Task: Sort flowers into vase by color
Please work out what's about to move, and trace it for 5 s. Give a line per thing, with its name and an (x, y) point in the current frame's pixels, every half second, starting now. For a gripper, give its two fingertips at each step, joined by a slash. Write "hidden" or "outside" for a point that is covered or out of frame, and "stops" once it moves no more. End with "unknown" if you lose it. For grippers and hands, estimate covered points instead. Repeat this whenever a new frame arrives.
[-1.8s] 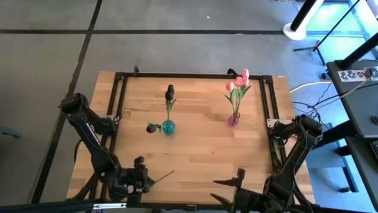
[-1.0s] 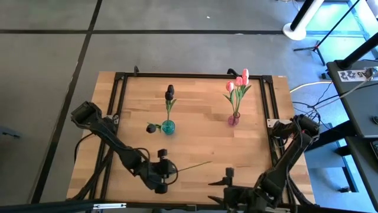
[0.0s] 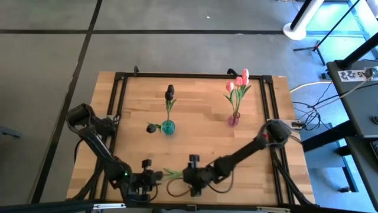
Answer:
black tulip: (180, 175) (180, 175) (180, 175) (182, 180) (182, 184) (184, 188) (184, 189) (182, 187) (173, 176) (166, 159) (173, 146)
robot's left gripper: (161, 181)/(161, 184) (161, 180)/(160, 183) (161, 180)/(161, 182) (152, 173)/(152, 179) (172, 177)/(172, 183) (184, 188)/(183, 195) (183, 187)/(181, 194) (183, 188)/(182, 188) (173, 178)/(173, 178) (175, 151)/(175, 151) (180, 134)/(180, 134)
robot's right gripper: (183, 181)/(183, 172) (180, 177)/(180, 168) (181, 175)/(181, 173) (189, 185)/(189, 184) (195, 190)/(195, 190) (189, 189)/(189, 189) (186, 186)/(186, 186) (186, 188)/(186, 186) (197, 201)/(199, 188) (201, 198)/(205, 184) (202, 197)/(206, 183)

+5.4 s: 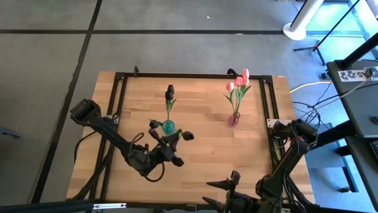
black tulip: (179, 135) (177, 125) (176, 122) (175, 125) (173, 127) (172, 129) (172, 130) (171, 132) (171, 132) (172, 130) (175, 127)
black tulip: (159, 125) (159, 122) (159, 121) (158, 124) (156, 127) (153, 129) (153, 131) (153, 133) (153, 135) (154, 140) (159, 150)
robot's left gripper: (182, 132)/(182, 132) (180, 123)/(180, 123) (180, 121)/(180, 121) (177, 122)/(178, 123) (174, 125)/(179, 129) (172, 132)/(176, 136) (172, 134)/(175, 136) (173, 138)/(173, 138) (172, 137)/(174, 139) (171, 139)/(173, 142) (175, 167)/(175, 169)

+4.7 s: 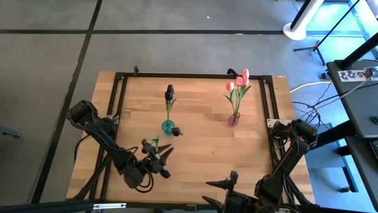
black tulip: (172, 129) (177, 126) (177, 124) (177, 121) (177, 121) (177, 120) (177, 120) (180, 120) stops
black tulip: (155, 143) (162, 156) (169, 150) (174, 154) (175, 153) (175, 150) (176, 147) (177, 139) (178, 131) stops
black tulip: (169, 104) (168, 104) (166, 104) (164, 105) (164, 105) (164, 105) (164, 105) (164, 107) stops
robot's left gripper: (171, 144)/(173, 147) (170, 185)/(170, 185) (170, 160)/(170, 160) (171, 138)/(171, 138) (161, 149)/(161, 150) (170, 139)/(172, 145) (176, 131)/(178, 134) (178, 126)/(178, 126) (179, 125)/(180, 128) (174, 132)/(176, 138) (160, 141)/(161, 145)
robot's right gripper: (202, 196)/(206, 182) (197, 193)/(201, 179) (197, 192)/(201, 179) (198, 192)/(201, 179) (189, 174)/(193, 162) (189, 172)/(193, 161) (189, 173)/(193, 162) (189, 175)/(192, 164) (189, 178)/(192, 166) stops

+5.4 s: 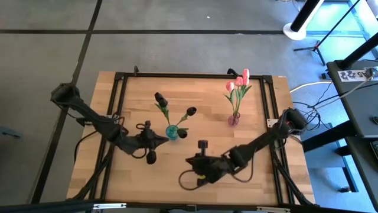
robot's left gripper: (169, 140)/(169, 140) (165, 127)/(165, 127) (154, 118)/(154, 118) (150, 117)/(150, 117) (148, 119)/(148, 119) (148, 122)/(148, 122) (148, 121)/(148, 121) (148, 121)/(148, 121) (148, 119)/(148, 119) (147, 113)/(147, 113) (148, 115)/(148, 115)
robot's right gripper: (186, 162)/(186, 161) (206, 145)/(206, 145) (230, 134)/(230, 134) (234, 129)/(234, 129) (239, 128)/(239, 127) (238, 115)/(238, 115) (238, 117)/(238, 117) (236, 124)/(236, 124) stops

